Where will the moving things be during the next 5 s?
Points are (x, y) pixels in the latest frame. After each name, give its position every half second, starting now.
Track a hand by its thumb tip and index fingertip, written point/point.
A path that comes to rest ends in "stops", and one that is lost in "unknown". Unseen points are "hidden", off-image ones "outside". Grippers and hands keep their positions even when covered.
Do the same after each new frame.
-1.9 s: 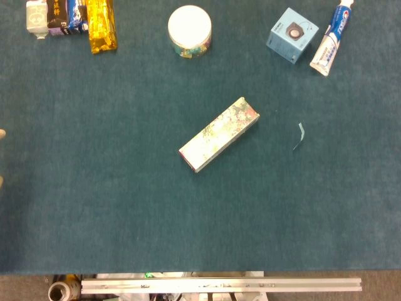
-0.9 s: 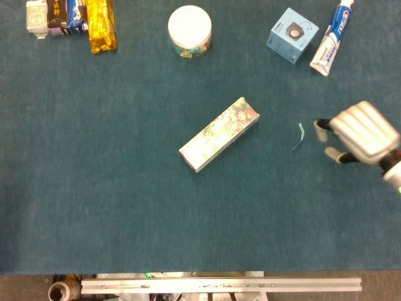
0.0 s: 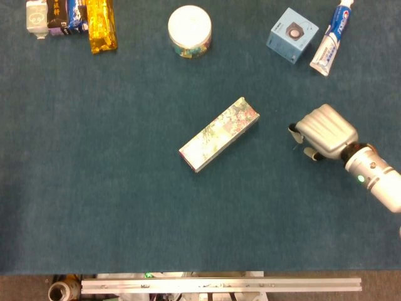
light blue sticky label: (301, 136) (301, 136) (299, 138) (286, 138) (246, 136) (219, 137) (212, 140) stops
right robot hand: (305, 150)/(300, 142) (297, 148)/(294, 142) (295, 144)/(294, 140) (285, 142)/(284, 138) (240, 138)/(241, 134) (211, 138)/(213, 135) (205, 142)/(206, 139) (205, 142)/(207, 139) (207, 143)/(207, 139) (209, 145)/(204, 130) (214, 139)/(206, 113)

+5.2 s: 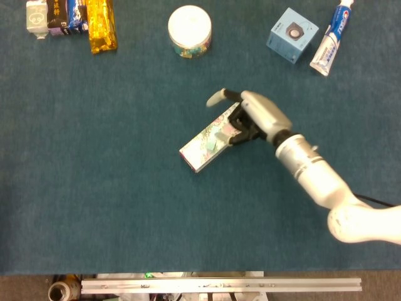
left robot hand: outside outside (48, 154)/(70, 105) (111, 141)/(148, 112) (142, 144)/(183, 122) (170, 142)/(211, 122) (175, 146)/(216, 129) (179, 146)/(219, 131) (177, 145)/(215, 130) stops
right robot hand: (217, 134)/(208, 105) (292, 107)/(288, 98) (371, 108)/(368, 100) (387, 107)/(384, 100) (386, 106)/(384, 98) (395, 104)/(393, 96) (400, 104)/(399, 96) outside outside outside outside

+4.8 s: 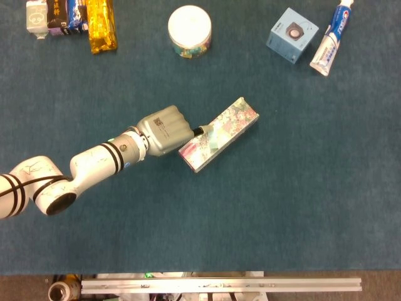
left robot hand: (174, 145)/(212, 129) (178, 144)/(216, 129) (180, 145)/(217, 130) (177, 144)/(215, 128) (174, 144)/(212, 127) (173, 145)/(211, 128) (174, 148)/(212, 130) (181, 146)/(219, 130) (181, 147)/(218, 131) (181, 145)/(219, 128) (169, 137)/(208, 110)

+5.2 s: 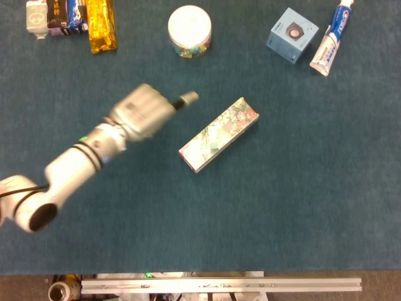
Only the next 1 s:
left robot hand: (157, 130)/(197, 95) (79, 115)/(96, 61) outside

